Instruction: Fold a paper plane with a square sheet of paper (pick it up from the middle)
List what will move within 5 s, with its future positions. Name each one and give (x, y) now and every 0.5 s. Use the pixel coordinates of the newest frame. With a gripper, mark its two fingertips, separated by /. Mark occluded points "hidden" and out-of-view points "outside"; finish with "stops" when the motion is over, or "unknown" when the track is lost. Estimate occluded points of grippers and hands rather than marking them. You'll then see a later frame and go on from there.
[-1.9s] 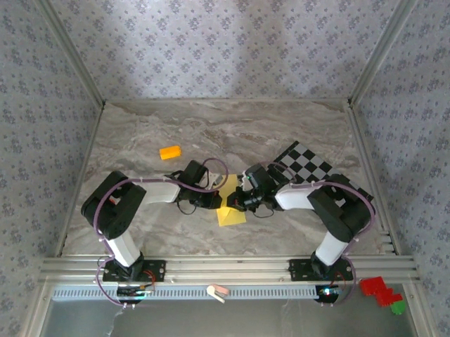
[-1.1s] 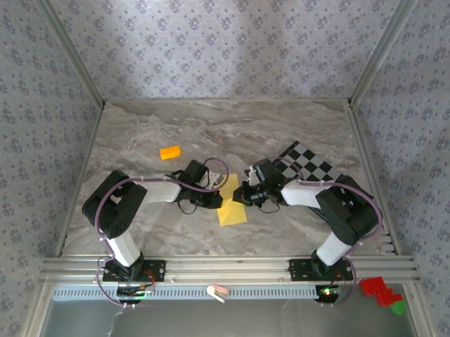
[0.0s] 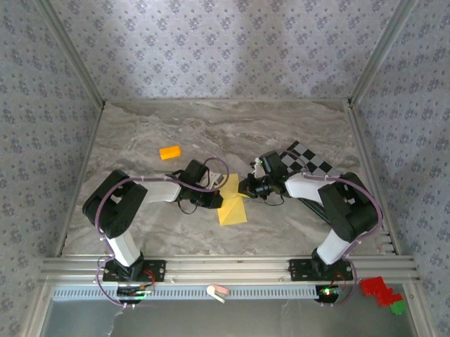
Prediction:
robot's left gripper: (221, 205)/(222, 205) (222, 205)/(222, 205) (222, 205)/(222, 205) (222, 205)/(222, 205) (222, 205)/(222, 205) (218, 204)/(221, 204) (224, 208)/(224, 208) (228, 212)/(228, 212) (229, 215)/(229, 215) (227, 218)/(227, 218) (221, 226)/(222, 226)
robot's right gripper: (237, 192)/(238, 192) (237, 196)/(237, 196) (236, 195)/(236, 195) (229, 205)/(229, 205) stops

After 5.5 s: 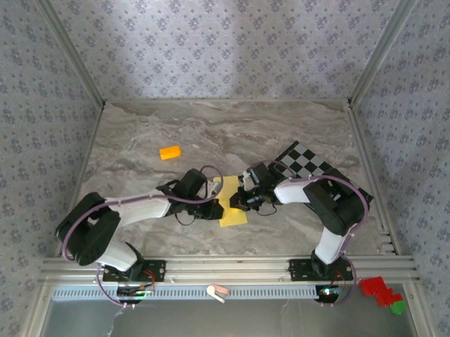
robot's right gripper: (230, 207)/(230, 207) (230, 207)/(230, 207) (230, 206)/(230, 206) (228, 207)/(228, 207) (232, 206)/(232, 206) (240, 200)/(241, 200) (250, 191)/(250, 191) (231, 205)/(231, 205) (238, 197)/(239, 197) (242, 188)/(243, 188) (229, 206)/(229, 206)

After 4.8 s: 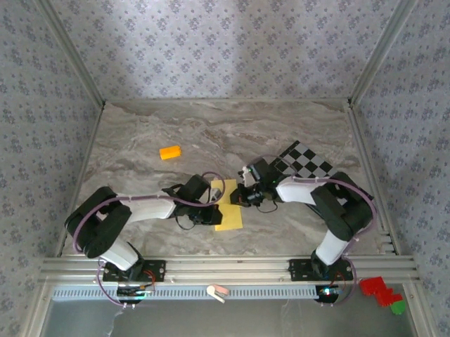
yellow sheet of paper: (226, 205) (226, 205) (228, 205) (228, 205) (229, 204) (228, 204) (228, 203) (228, 203) (229, 204) (230, 205) (244, 193)
robot's left gripper: (220, 222)/(221, 222) (220, 227)/(220, 227) (212, 215)/(212, 215) (220, 207)/(220, 207) (220, 208)/(220, 208) (220, 208)/(221, 208) (220, 208)/(221, 208) (220, 208)/(221, 208) (221, 208)/(221, 208) (221, 209)/(221, 209) (218, 192)/(227, 191)
robot's right gripper: (230, 202)/(231, 202) (230, 206)/(230, 206) (231, 205)/(232, 205) (240, 204)/(246, 205) (236, 219)/(245, 220) (231, 219)/(240, 219) (229, 212)/(239, 213) (231, 210)/(241, 211) (233, 216)/(240, 217) (239, 217)/(239, 218) (249, 208)/(250, 208)

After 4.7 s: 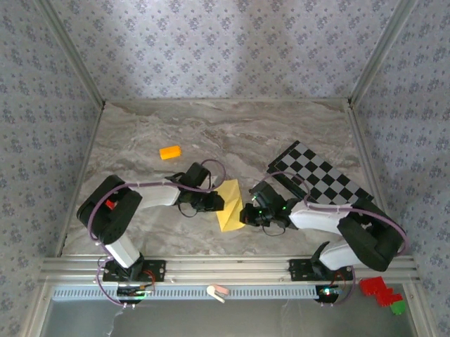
yellow sheet of paper: (230, 206) (253, 184) (247, 195) (231, 208) (231, 211) (229, 210) (229, 209) (228, 209) (225, 210) stops
robot's left gripper: (219, 209)/(223, 208) (206, 179)/(217, 177) (180, 182)/(190, 178) (180, 186)/(189, 182) (197, 186)/(201, 183) (219, 190)/(221, 188) (220, 193)/(221, 192) stops
robot's right gripper: (241, 218)/(241, 218) (258, 195)/(259, 195) (245, 211)/(245, 211) (226, 221)/(228, 220) (225, 227)/(227, 225) (222, 226)/(224, 224) (221, 225)/(225, 223) (224, 225)/(227, 223) (228, 218)/(228, 218) (231, 214)/(231, 214) (228, 217)/(229, 216)

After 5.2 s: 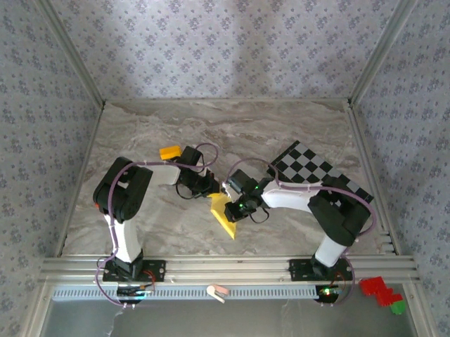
yellow sheet of paper: (224, 212) (224, 212) (224, 212) (224, 212) (224, 212) (224, 212) (224, 212) (222, 208) (221, 205) (220, 202) (219, 201)
robot's left gripper: (219, 194)/(220, 194) (219, 194)/(220, 194) (219, 194)/(220, 194) (219, 194)/(220, 194) (219, 194)/(220, 194) (219, 194)/(220, 194) (219, 194)/(221, 193) (213, 182)/(217, 180) (207, 197)/(207, 196) (214, 202)/(215, 202) (217, 205)/(217, 205)
robot's right gripper: (228, 218)/(229, 217) (229, 217)/(229, 217) (230, 217)/(230, 217) (230, 218)/(231, 218) (230, 218)/(230, 217) (229, 217)/(230, 217) (230, 217)/(230, 217) (228, 215)/(228, 215) (224, 208)/(224, 208) stops

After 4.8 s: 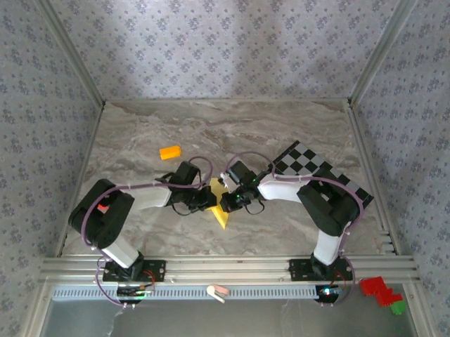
robot's left gripper: (217, 205)/(217, 205) (216, 206)/(216, 206) (217, 210)/(218, 210) (223, 216)/(223, 215) (222, 219)/(223, 219) (224, 223)/(225, 223) (225, 225)/(226, 224) (223, 224)/(225, 224) (212, 203)/(213, 203) (213, 205)/(214, 205) (213, 199)/(215, 199)

